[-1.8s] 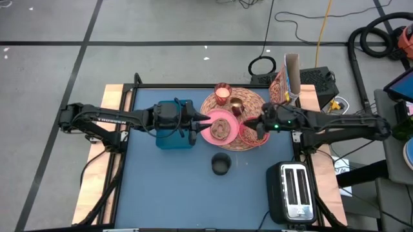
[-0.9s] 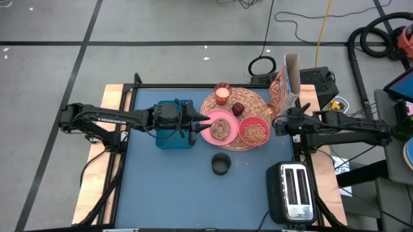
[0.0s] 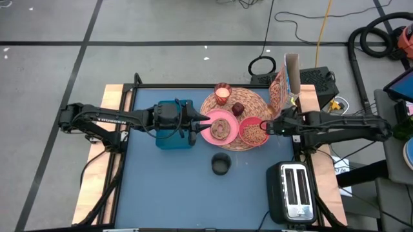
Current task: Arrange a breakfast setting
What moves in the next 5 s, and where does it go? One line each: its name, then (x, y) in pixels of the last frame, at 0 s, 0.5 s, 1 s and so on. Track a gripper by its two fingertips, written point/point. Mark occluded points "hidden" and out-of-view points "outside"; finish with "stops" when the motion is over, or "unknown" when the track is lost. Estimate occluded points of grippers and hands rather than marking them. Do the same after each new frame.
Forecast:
gold spoon: (272, 126) (268, 131) (266, 133) (267, 135) stops
robot's right gripper: (274, 129)/(275, 129) (269, 135)/(270, 135) (265, 137)/(266, 137) (263, 139)/(265, 139) (263, 139)/(265, 139) (262, 141)/(264, 141) (262, 143)/(264, 143) (262, 146)/(263, 146) (264, 145)/(266, 146) (265, 140)/(266, 140) (271, 129)/(271, 129)

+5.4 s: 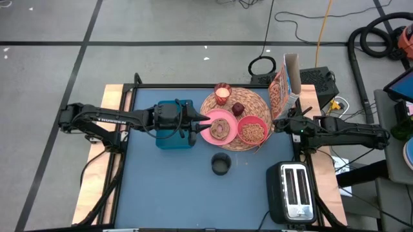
robot's right gripper: (274, 123)/(274, 123) (272, 123)/(275, 123) (269, 124)/(275, 121) (265, 128)/(269, 125) (272, 131)/(278, 129) (271, 132)/(278, 130) (271, 131)/(278, 129) (270, 131)/(277, 130) (270, 135)/(276, 136) stops

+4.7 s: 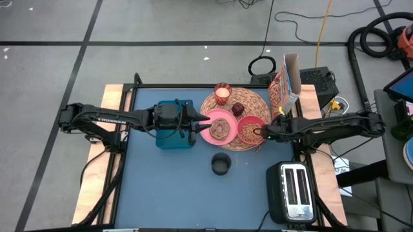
gold spoon: (267, 138) (267, 137) (267, 137) (267, 138) (267, 139) (268, 139) (271, 142) (273, 148) stops

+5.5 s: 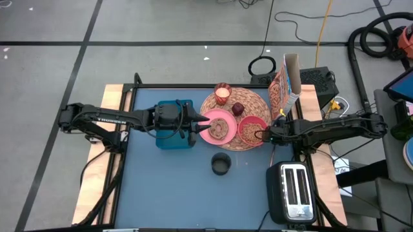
gold spoon: (274, 148) (272, 145) (270, 141) (269, 137) (268, 134) stops
robot's left gripper: (209, 120)/(211, 126) (209, 120)/(211, 126) (209, 120)/(211, 126) (209, 120)/(211, 126) (209, 120)/(211, 126) (209, 120)/(211, 126) (209, 120)/(211, 126) (209, 120)/(211, 126) (188, 116)/(189, 123) (161, 114)/(162, 121) (154, 119)/(155, 125)
robot's right gripper: (274, 141)/(275, 142) (274, 141)/(274, 141) (272, 138)/(272, 138) (268, 129)/(269, 129) (266, 126)/(267, 126) (266, 124)/(268, 124) (265, 124)/(268, 124) (267, 122)/(268, 122) (268, 120)/(268, 120) (264, 123)/(264, 123) (269, 122)/(269, 122)

